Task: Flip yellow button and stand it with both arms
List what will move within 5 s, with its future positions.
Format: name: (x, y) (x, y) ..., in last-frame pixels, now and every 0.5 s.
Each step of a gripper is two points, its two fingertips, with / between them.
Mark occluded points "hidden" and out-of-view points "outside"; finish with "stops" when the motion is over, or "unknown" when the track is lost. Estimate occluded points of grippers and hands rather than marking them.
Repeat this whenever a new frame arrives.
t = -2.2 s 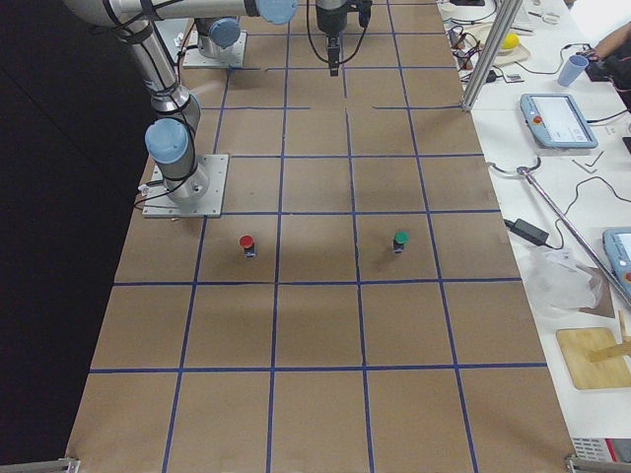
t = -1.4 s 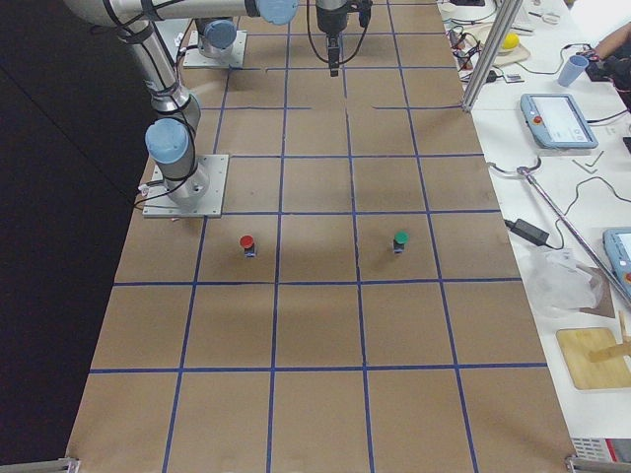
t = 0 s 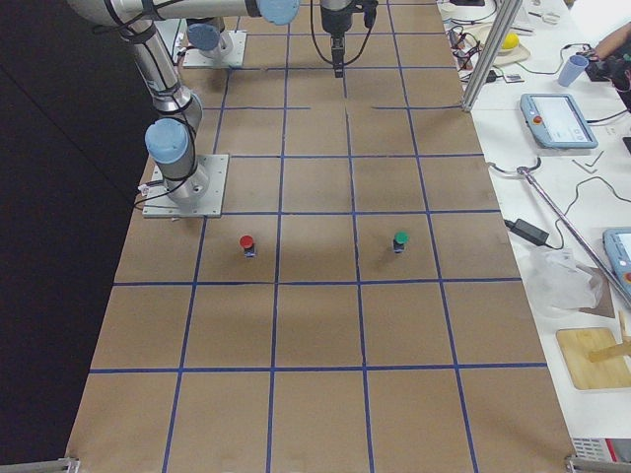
robot gripper: (339, 78)/(339, 71) (337, 81)/(334, 74) (333, 71)/(329, 66) (328, 36)/(323, 32) outside outside outside outside outside outside (341, 38)/(337, 35)

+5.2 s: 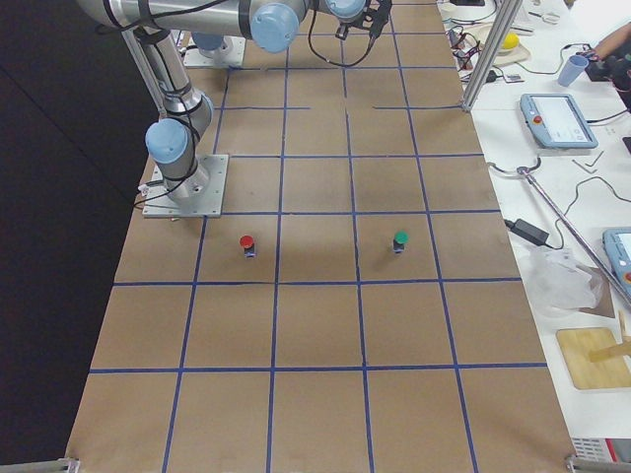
yellow push button: hidden (327, 100) (330, 134) (334, 192) (335, 231) (328, 239) (320, 241) stops
robot gripper: (341, 38)/(337, 35) (338, 81)/(333, 77) (337, 132)/(332, 128) (339, 188)/(332, 184) (340, 228)/(332, 225) (333, 236)/(325, 233) (327, 239)/(319, 235) (341, 234)/(334, 226) (357, 194)/(351, 189) (365, 156)/(361, 152) (360, 121)/(358, 115)

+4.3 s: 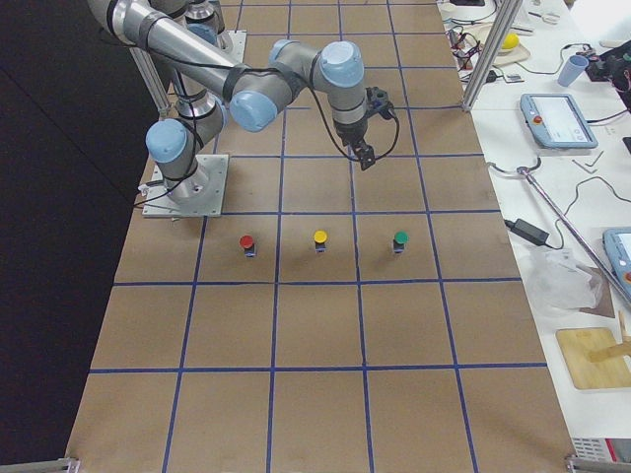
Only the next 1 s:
robot gripper: (367, 169)/(362, 165) (361, 133)/(359, 128) (356, 98)/(356, 91)

